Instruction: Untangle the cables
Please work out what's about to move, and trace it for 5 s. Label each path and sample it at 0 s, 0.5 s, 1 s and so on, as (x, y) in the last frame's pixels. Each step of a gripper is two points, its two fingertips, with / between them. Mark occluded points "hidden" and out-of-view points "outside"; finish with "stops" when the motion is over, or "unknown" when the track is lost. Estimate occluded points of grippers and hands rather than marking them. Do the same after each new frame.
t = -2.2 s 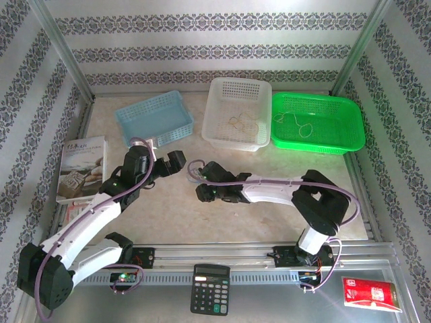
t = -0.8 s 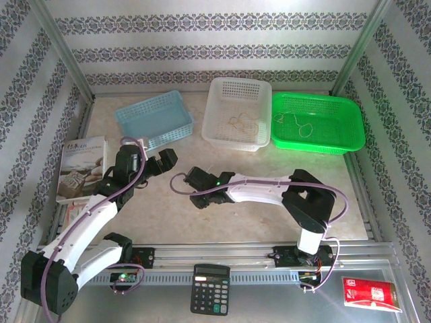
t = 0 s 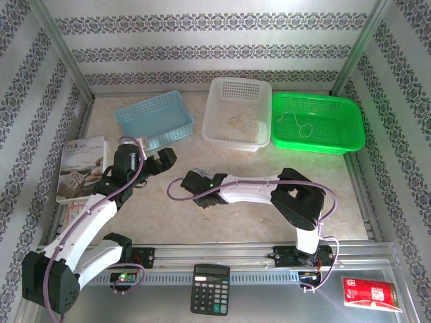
yellow cable: (205, 194) (205, 194) (204, 190) (204, 175) (202, 174) (204, 175) (203, 173) (202, 171) stops
robot's left gripper: (155, 162)/(174, 154) (155, 162)/(173, 154) (156, 162)/(174, 154) (161, 164)/(178, 157) (169, 168)/(185, 161) (171, 170)/(186, 162) (179, 164)/(188, 156) (189, 162)/(194, 156) (193, 160)/(196, 156) (196, 159)/(197, 157) (196, 158)/(196, 158)
robot's right gripper: (203, 197)/(209, 191) (202, 198)/(207, 193) (202, 192)/(202, 192) (200, 169)/(201, 169) (203, 164)/(203, 164) (210, 169)/(210, 169) (206, 162)/(206, 162) (205, 161)/(205, 161) (205, 161)/(205, 161) (205, 162)/(205, 162) (207, 167)/(207, 167)

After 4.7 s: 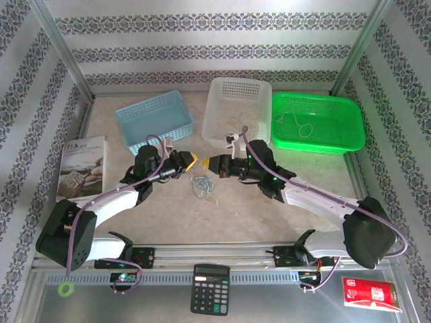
yellow cable: (201, 170) (203, 168) (204, 161) (202, 160) (203, 154) (203, 153) (203, 153) (219, 145) (226, 143) (240, 123) (245, 118)
robot's left gripper: (196, 158)/(197, 157) (196, 155)/(196, 155) (196, 138)/(196, 138) (195, 139)/(195, 139) (197, 132)/(197, 132) (197, 130)/(197, 130) (197, 131)/(197, 131) (195, 133)/(195, 133) (192, 140)/(192, 140) (189, 143)/(192, 140) (187, 146)/(194, 141)
robot's right gripper: (205, 162)/(205, 162) (212, 171)/(212, 171) (215, 181)/(219, 182) (216, 176)/(224, 176) (218, 151)/(224, 155) (205, 149)/(209, 153) (200, 151)/(201, 151) (245, 144)/(245, 144) (261, 138)/(261, 138) (260, 104)/(260, 104) (255, 83)/(255, 84)

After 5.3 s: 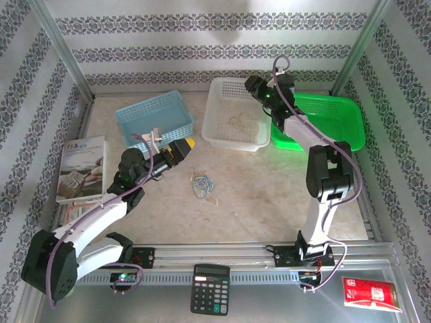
blue cable: (201, 185) (201, 185) (201, 185) (201, 185) (201, 185) (201, 185) (201, 185) (201, 185) (208, 171) (213, 153) (210, 148)
yellow cable: (204, 188) (204, 188) (204, 188) (204, 188) (204, 188) (204, 188) (204, 188) (204, 188) (204, 182) (210, 165) (212, 162)
blue and white cable bundle: (203, 184) (203, 184) (203, 184) (203, 184) (203, 184) (203, 184) (203, 184) (203, 184) (207, 176) (213, 160) (211, 159)
robot's left gripper: (187, 148)/(194, 142) (184, 150)/(192, 145) (176, 161)/(188, 154) (162, 172)/(179, 164) (173, 167)/(188, 163) (184, 167)/(196, 165) (190, 165)/(197, 165) (196, 164)/(196, 164) (205, 143)/(205, 143) (209, 125)/(209, 125) (210, 108)/(210, 108)
robot's right gripper: (248, 80)/(254, 85) (246, 85)/(253, 91) (218, 136)/(227, 137) (203, 176)/(213, 173) (212, 180)/(223, 177) (226, 183)/(237, 181) (230, 184)/(242, 182) (229, 185)/(241, 184) (212, 175)/(225, 171) (209, 173)/(221, 170) (223, 174)/(226, 174)

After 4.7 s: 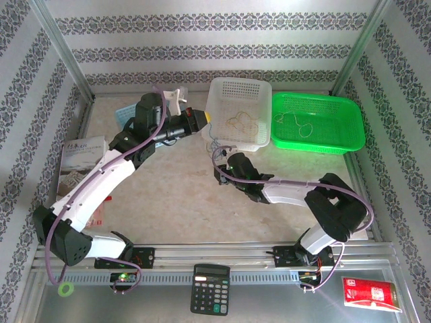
blue cable: (215, 144) (207, 151) (211, 148) (206, 147) (210, 140) (216, 134) (216, 128) (210, 109) (191, 100) (189, 114) (195, 126)
yellow cable: (213, 156) (211, 166) (212, 157) (206, 162) (211, 160) (216, 160) (220, 152) (222, 138) (198, 126) (191, 146) (199, 156)
blue and white cable bundle: (216, 152) (207, 163) (212, 158) (204, 159) (211, 156) (220, 154) (228, 159) (235, 164) (242, 167) stops
robot's left gripper: (210, 118)/(210, 118) (210, 108)/(210, 108) (211, 114)/(211, 114) (212, 114)/(212, 114) (214, 112)/(214, 112) (210, 81)/(210, 81) (208, 77)/(208, 77) (188, 48)/(188, 48) (176, 41)/(176, 41) (185, 67)/(185, 67) (186, 85)/(186, 85)
robot's right gripper: (216, 168)/(219, 168) (223, 177)/(234, 176) (226, 167)/(240, 163) (203, 144)/(217, 140) (202, 149)/(209, 147) (218, 167)/(226, 166) (229, 173)/(234, 173) (239, 180)/(239, 180) (241, 181)/(243, 181) (227, 168)/(238, 168) (225, 162)/(236, 162)

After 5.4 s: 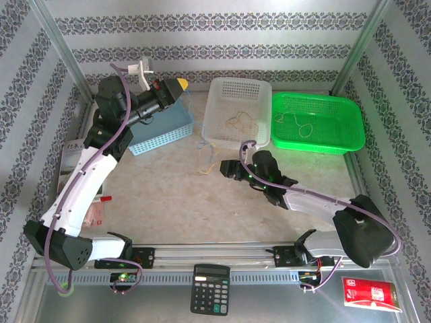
blue cable: (201, 133) (191, 126) (207, 130) (205, 125) (202, 110) (194, 110) (172, 110) (177, 104) (155, 97) (153, 104) (154, 117)
yellow cable: (207, 159) (189, 149) (210, 161) (209, 161) (212, 178) (214, 181) stops
robot's left gripper: (186, 83)/(186, 83) (189, 83)/(189, 83) (198, 84)/(198, 84) (195, 75)/(195, 75) (178, 44)/(178, 44) (170, 40)/(170, 40) (176, 50)/(176, 50) (146, 33)/(146, 33) (143, 34)/(143, 34) (136, 48)/(136, 48) (147, 84)/(147, 84)
robot's right gripper: (221, 163)/(231, 163) (211, 157)/(220, 157) (207, 152)/(210, 152) (210, 154)/(210, 154) (220, 166)/(220, 166) (219, 167)/(220, 168) (215, 171)/(223, 172) (214, 165)/(224, 165) (224, 162)/(234, 161) (235, 166)/(246, 165) (233, 169)/(245, 168)

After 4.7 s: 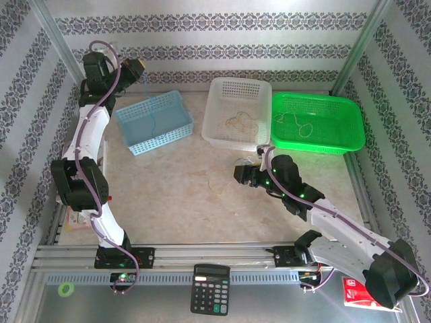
blue cable: (150, 112) (156, 120) (157, 124) (157, 127) (158, 128) stops
yellow cable: (213, 182) (213, 182) (213, 182) (213, 182) (213, 182) (213, 182) (213, 182) (213, 182) (213, 182) (203, 170) (197, 163)
robot's left gripper: (142, 64)/(142, 64) (149, 95)/(149, 95) (143, 111)/(151, 106) (136, 105)/(154, 97) (157, 139)/(173, 131) (161, 165)/(176, 156) (162, 164)/(176, 154) (163, 161)/(176, 150) (166, 157)/(176, 146) (172, 150)/(178, 139) (186, 146)/(189, 135)
robot's right gripper: (234, 168)/(246, 167) (233, 169)/(245, 167) (232, 170)/(243, 168) (229, 173)/(240, 171) (224, 182)/(236, 181) (215, 170)/(224, 169) (207, 178)/(218, 175) (205, 189)/(215, 186) (210, 186)/(211, 186) (201, 168)/(202, 168) (195, 167)/(195, 166)

